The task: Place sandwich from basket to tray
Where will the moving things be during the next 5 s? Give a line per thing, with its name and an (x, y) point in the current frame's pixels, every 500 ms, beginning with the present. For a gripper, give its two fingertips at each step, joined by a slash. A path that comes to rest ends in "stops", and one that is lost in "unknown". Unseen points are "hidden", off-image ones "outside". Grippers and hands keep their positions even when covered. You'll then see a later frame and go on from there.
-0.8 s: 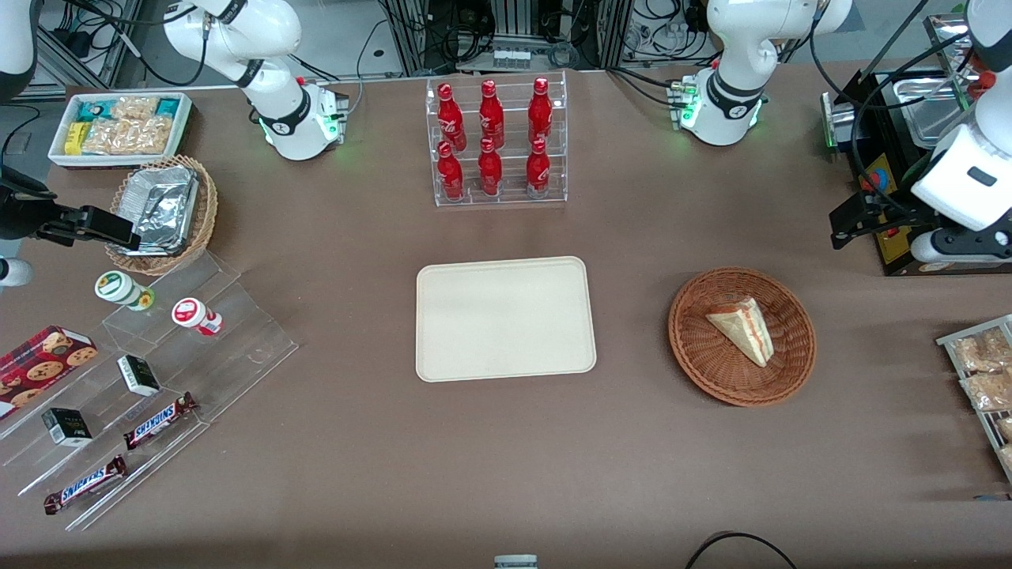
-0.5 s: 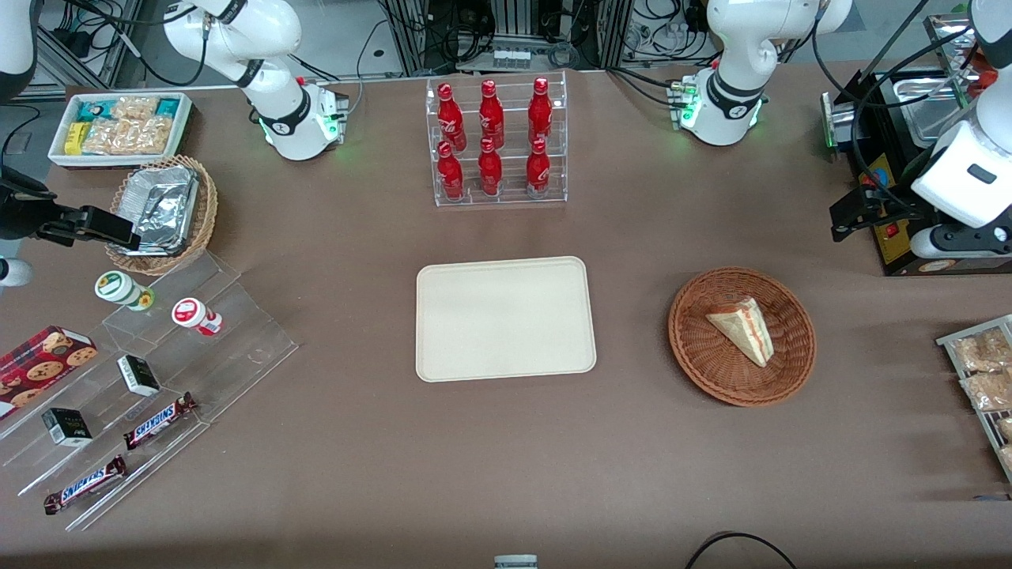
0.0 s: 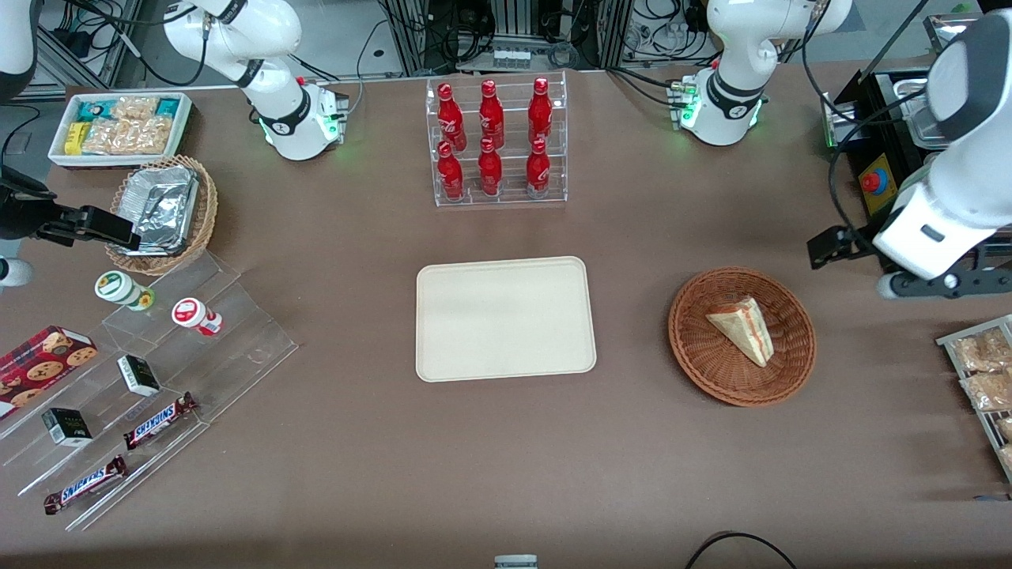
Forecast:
triangular sandwich: (743, 329) (743, 329) (743, 329) (743, 329) (743, 329) (743, 329) (744, 331) (751, 332) (714, 333) (625, 336) (543, 321)
gripper: (816, 263)/(879, 260) (782, 304)/(831, 289) (763, 316)/(800, 292) (749, 312)/(784, 288) (742, 323)/(774, 298) (734, 324)/(765, 300) (731, 321)/(754, 303) (741, 318)/(751, 310) (736, 317)/(743, 313) (624, 305)/(632, 303) (539, 291)/(547, 290)

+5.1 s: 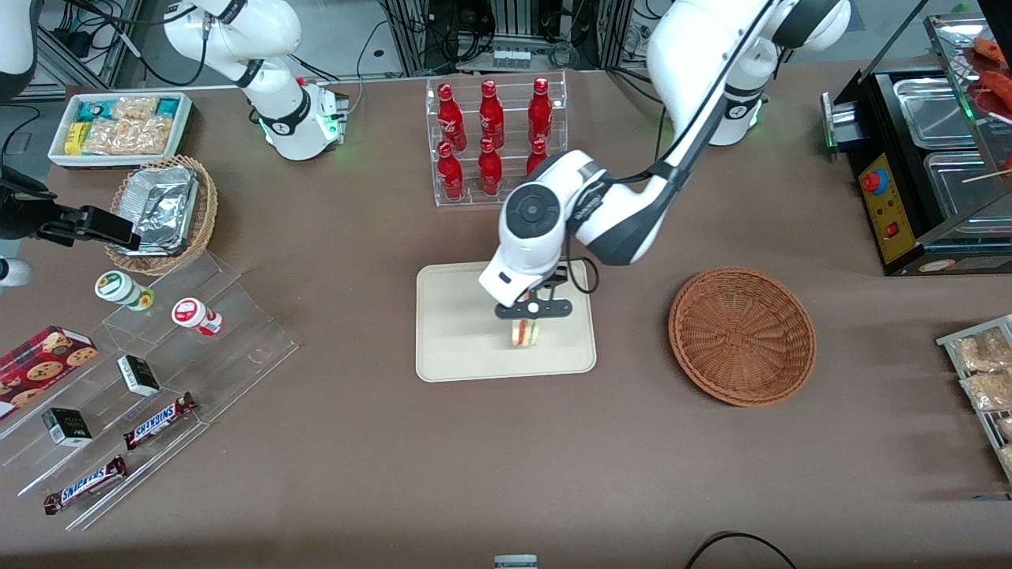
triangular sandwich: (525, 318) (509, 316) stops
gripper: (526, 290)/(533, 290) (507, 295)/(514, 295) (503, 294)/(509, 293) (491, 296)/(513, 292) (493, 305)/(539, 294) (570, 305)/(620, 284) (673, 290)/(728, 271) (768, 277)/(828, 262) (816, 249)/(880, 241) (837, 243)/(902, 235) (843, 243)/(910, 238)

